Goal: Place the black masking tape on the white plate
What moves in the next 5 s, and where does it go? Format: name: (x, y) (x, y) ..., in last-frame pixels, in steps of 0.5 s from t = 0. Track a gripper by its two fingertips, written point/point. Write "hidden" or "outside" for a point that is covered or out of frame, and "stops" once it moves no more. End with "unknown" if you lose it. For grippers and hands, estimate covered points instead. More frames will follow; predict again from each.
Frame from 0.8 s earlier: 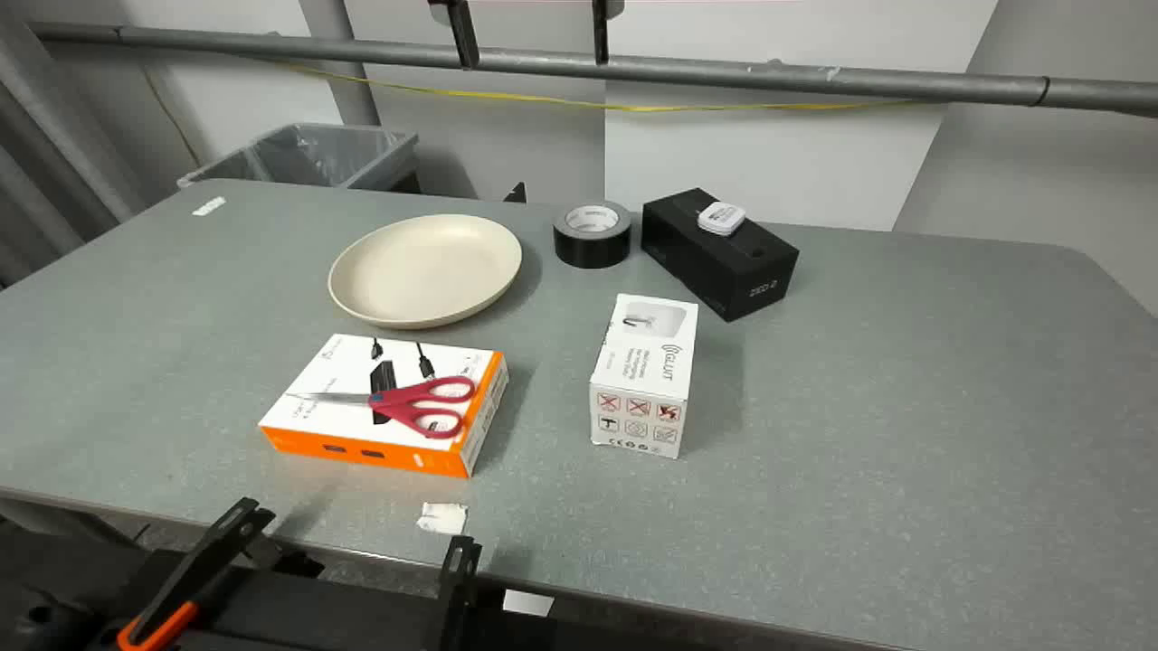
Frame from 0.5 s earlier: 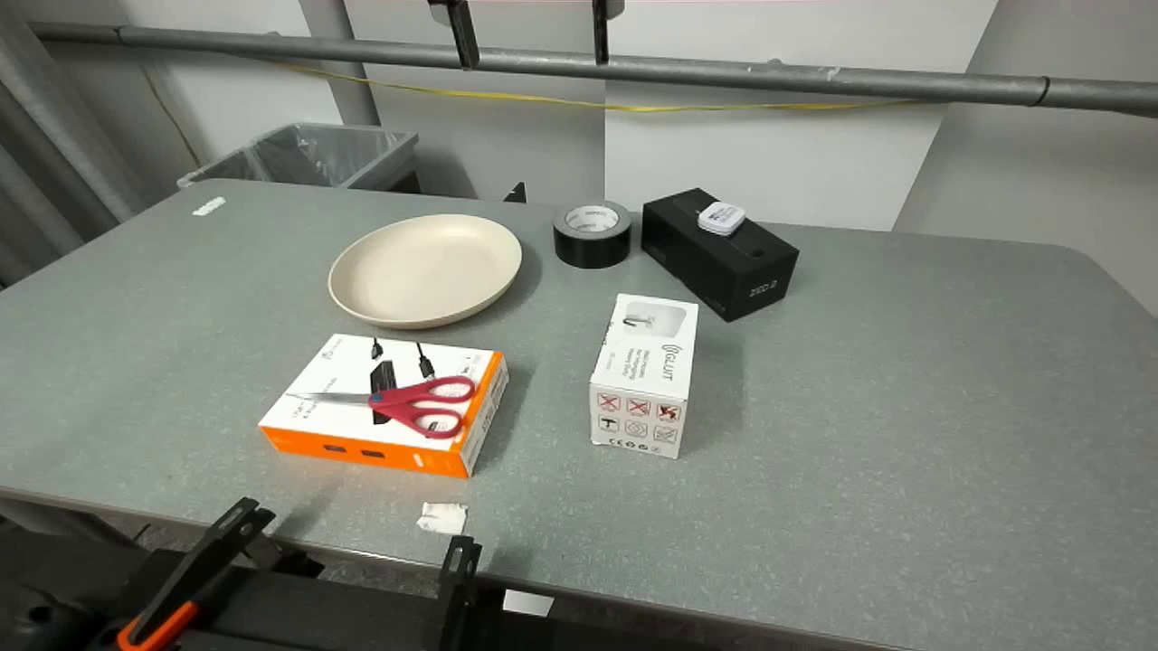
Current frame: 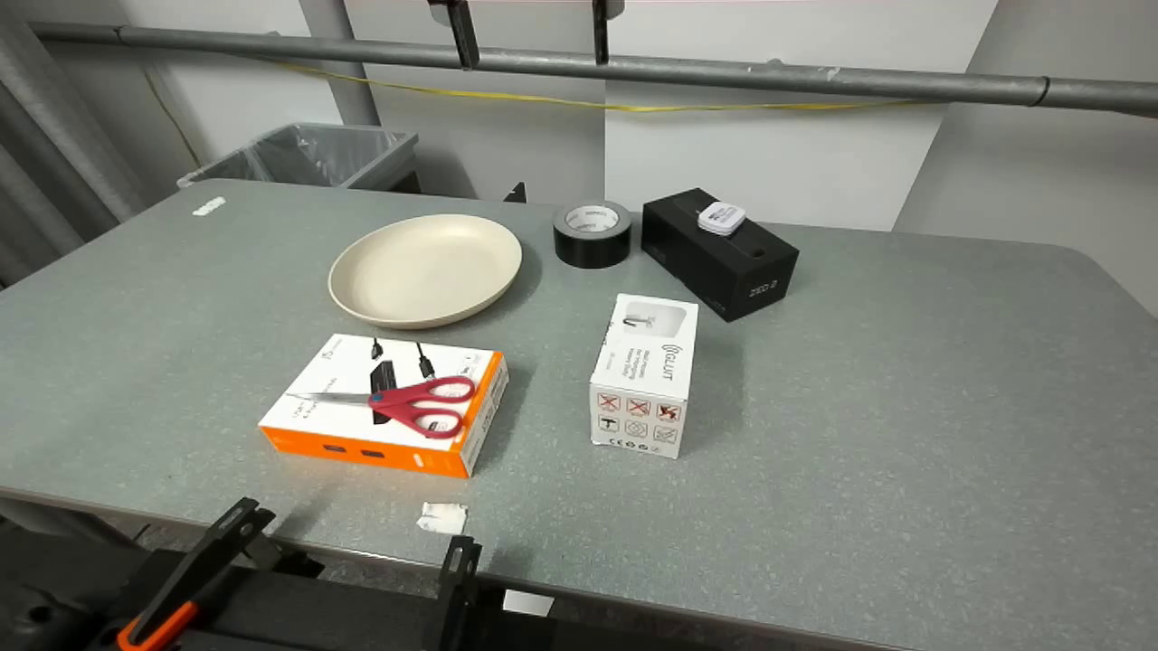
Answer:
black tape roll: (592, 235) (592, 235) (592, 235) (592, 235) (592, 235) (592, 235) (592, 235) (593, 231) (593, 227) (532, 226) (448, 226)
black two-finger gripper: (472, 67)/(601, 63) (474, 58)/(601, 55) (481, 112)/(577, 108) (490, 126)/(579, 123) (511, 174)/(585, 175) (529, 211)/(591, 217) (535, 211)/(592, 216) (543, 217)/(583, 219) (551, 224)/(574, 223) (490, 232)/(509, 228) (403, 240)/(423, 234)

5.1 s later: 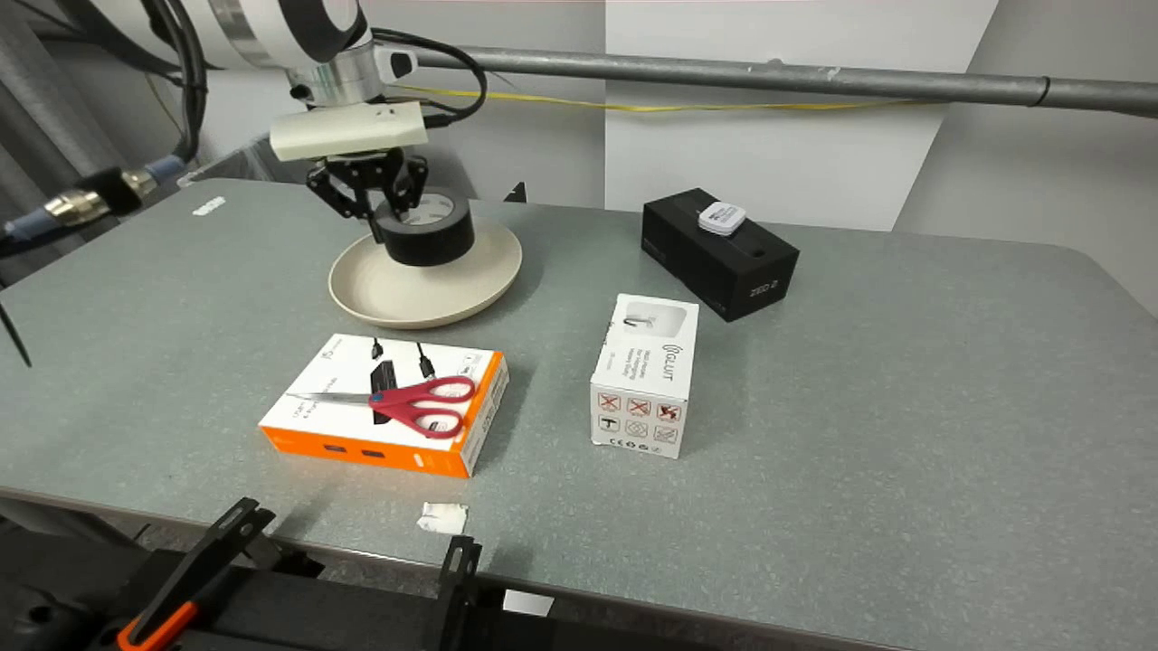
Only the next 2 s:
black tape roll: (425, 226) (421, 244) (423, 252) (428, 255) (432, 259)
black two-finger gripper: (380, 242)/(400, 235) (376, 263)/(399, 253) (372, 269)/(407, 256) (369, 269)/(421, 252) (365, 269)/(434, 248)

